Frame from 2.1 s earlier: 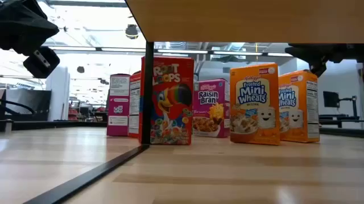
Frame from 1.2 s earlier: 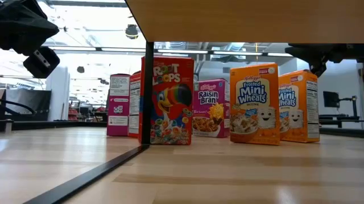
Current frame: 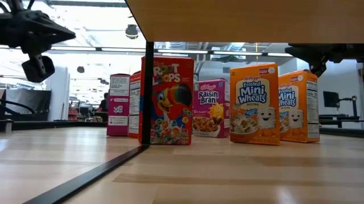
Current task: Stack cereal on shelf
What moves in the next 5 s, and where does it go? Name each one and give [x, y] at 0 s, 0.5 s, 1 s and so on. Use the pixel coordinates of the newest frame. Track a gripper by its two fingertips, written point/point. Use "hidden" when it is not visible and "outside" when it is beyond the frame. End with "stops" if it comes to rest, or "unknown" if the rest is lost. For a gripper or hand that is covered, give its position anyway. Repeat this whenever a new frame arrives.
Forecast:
robot's left gripper: [75, 34]/[75, 34] [82, 42]/[82, 42] [81, 12]/outside outside outside outside outside outside stops
robot's right gripper: [281, 49]/[278, 56] [280, 44]/[278, 53] [283, 23]/[279, 35] outside outside/[273, 1] [258, 48]/[263, 53] [247, 78]/[252, 81] [253, 99]/[257, 100] [253, 99]/[255, 100] [257, 93]/[258, 94] [235, 31]/[236, 35]

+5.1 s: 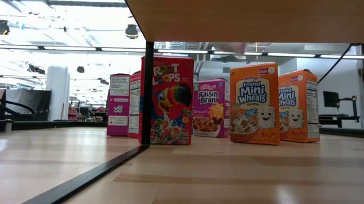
robot's right gripper: [231, 12]/[232, 18] outside outside outside outside outside outside outside outside outside outside

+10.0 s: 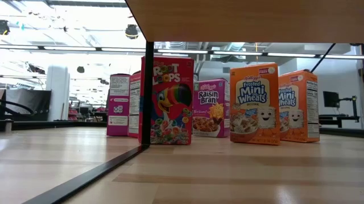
purple Raisin Bran box: [121, 105] [121, 105] [121, 105] [118, 102] [116, 100] [124, 44] [131, 1] hidden hidden hidden hidden
robot's left gripper: outside [115, 29]/[126, 16] [118, 70]/[134, 63] [118, 88]/[137, 83] [119, 87]/[127, 85] [111, 40]/[115, 31] outside outside outside outside outside
robot's right gripper: outside outside outside/[234, 7] outside/[236, 5] outside/[235, 3] outside outside outside outside outside outside

